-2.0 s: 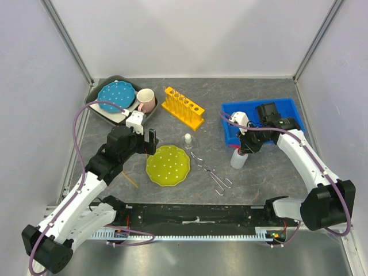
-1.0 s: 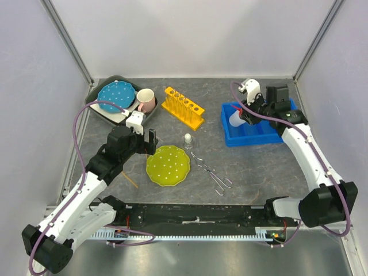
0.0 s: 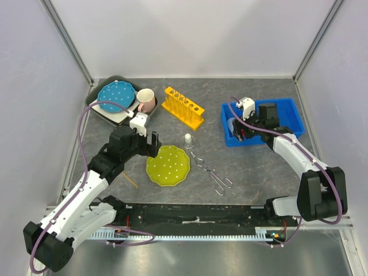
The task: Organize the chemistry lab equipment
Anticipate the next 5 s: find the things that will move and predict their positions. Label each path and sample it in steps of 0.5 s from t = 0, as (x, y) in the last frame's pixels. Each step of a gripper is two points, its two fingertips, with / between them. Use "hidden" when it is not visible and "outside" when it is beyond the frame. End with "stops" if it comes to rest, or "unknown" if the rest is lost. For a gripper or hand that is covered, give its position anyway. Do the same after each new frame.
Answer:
robot's left gripper: (143, 137)/(160, 143) (151, 140)/(166, 148) (152, 140)/(167, 148) (152, 140)/(167, 148) (152, 140)/(167, 148) (149, 139)/(165, 147) (138, 135)/(156, 141) stops
robot's right gripper: (233, 133)/(244, 126) (230, 127)/(243, 115) (242, 133)/(243, 132) (241, 136)/(241, 136) (234, 132)/(235, 131) (206, 143)/(211, 127) (187, 149)/(195, 133) (185, 148)/(197, 136) (182, 149)/(194, 137) (184, 148)/(196, 137) (186, 147)/(198, 135)

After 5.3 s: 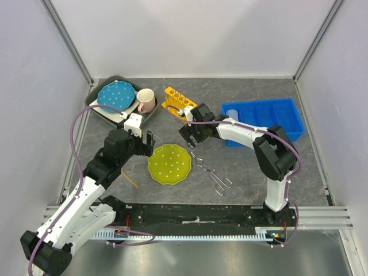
small glass flask with white stopper: (190, 141) (190, 140) (191, 140) (193, 140) (211, 129) (229, 125) (247, 123) (252, 125) stops
robot's right gripper: (189, 145)/(201, 134) (186, 140)/(198, 129) (188, 144)/(199, 132) (192, 144)/(202, 133) (199, 138)/(209, 126) (236, 113)/(250, 104) (247, 124)/(253, 112) (248, 132)/(251, 119) (248, 130)/(251, 115) (246, 116)/(252, 100) (225, 121)/(234, 108)

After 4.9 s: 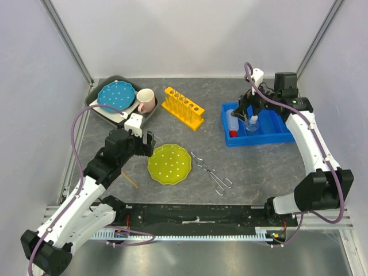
metal crucible tongs: (212, 174) (212, 174) (212, 174) (212, 174) (214, 172) (216, 171) (213, 164) (208, 165) (208, 167) (204, 167) (197, 170)
robot's left gripper: (136, 135)/(154, 141) (136, 135)/(154, 141) (136, 135)/(154, 141) (136, 135)/(154, 141) (136, 135)/(154, 141) (136, 135)/(154, 141) (153, 140)/(168, 144) (185, 155)/(196, 155) (206, 150)/(206, 150) (201, 151)/(201, 151) (196, 156)/(196, 156)
robot's right gripper: (231, 113)/(242, 101) (206, 154)/(212, 142) (195, 162)/(200, 153) (192, 159)/(196, 152) (191, 155)/(194, 152) (193, 154)/(194, 153) (198, 136)/(198, 135) (197, 138)/(197, 137) (198, 139)/(198, 138) (203, 145)/(207, 133) (206, 168)/(203, 152)

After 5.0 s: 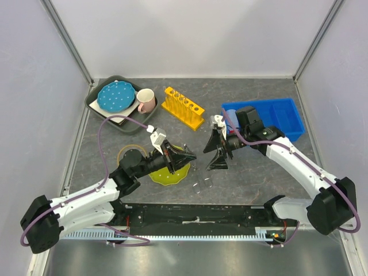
metal crucible tongs: (197, 170) (197, 169) (198, 167) (232, 125) (284, 115) (281, 122) (278, 124) stops
robot's left gripper: (196, 156)/(196, 156) (198, 155)/(198, 155) (196, 150)/(197, 151) (158, 132)/(174, 142) (145, 146)/(163, 156) (141, 145)/(159, 155) (141, 146)/(159, 156) (141, 146)/(159, 156) (141, 146)/(159, 156) (141, 146)/(160, 156) (147, 149)/(165, 153)
robot's right gripper: (206, 168)/(203, 152) (199, 177)/(195, 167) (194, 169)/(194, 169) (219, 131)/(219, 131) (282, 112)/(282, 112) (278, 125)/(278, 125) (275, 127)/(275, 127) (273, 128)/(273, 128) (272, 126)/(276, 125) (274, 110)/(281, 108) (242, 124)/(249, 118)

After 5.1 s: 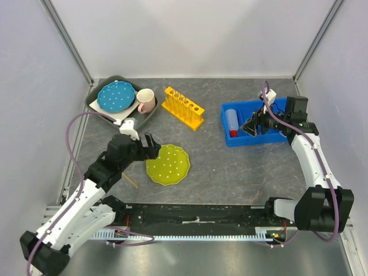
tan rubber tubing: (130, 161) (130, 161) (130, 161) (130, 161) (130, 160) (137, 154) (153, 140) (165, 130) (169, 134) (174, 137) (183, 142)
robot's left gripper: (142, 146)/(160, 146) (136, 154)/(151, 145) (137, 152)/(148, 146) (138, 151)/(145, 147) (140, 148)/(140, 148) (142, 137)/(142, 137) (160, 134)/(160, 134) (167, 119)/(167, 119) (171, 123)/(171, 123) (172, 128)/(172, 128) (169, 140)/(175, 149)
robot's right gripper: (240, 127)/(247, 121) (237, 133)/(243, 126) (237, 133)/(243, 126) (237, 134)/(243, 126) (237, 134)/(243, 126) (235, 136)/(242, 126) (211, 137)/(212, 121) (176, 131)/(177, 113) (165, 128)/(166, 114) (162, 124)/(162, 123) (177, 124)/(177, 124)

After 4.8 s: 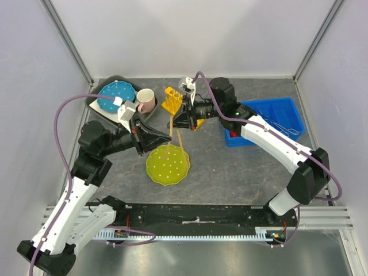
tan rubber tubing: (175, 140) (192, 145) (193, 143) (192, 142) (192, 145) (194, 148) (195, 150) (193, 151) (191, 145) (201, 133) (221, 118)
robot's left gripper: (171, 136)/(171, 137) (169, 138)/(176, 149) (178, 136)/(182, 145) (190, 141)/(194, 148) (193, 140)/(197, 146) (197, 144)/(197, 145) (196, 148)/(196, 148) (191, 151)/(191, 151) (190, 142)/(190, 142) (191, 136)/(191, 136) (166, 125)/(174, 127)
robot's right gripper: (168, 125)/(168, 125) (180, 127)/(180, 127) (182, 130)/(182, 130) (181, 131)/(181, 131) (181, 133)/(181, 133) (180, 132)/(180, 132) (184, 135)/(185, 126) (198, 142)/(201, 125) (194, 154)/(195, 140) (189, 148)/(189, 148) (210, 133)/(210, 133)

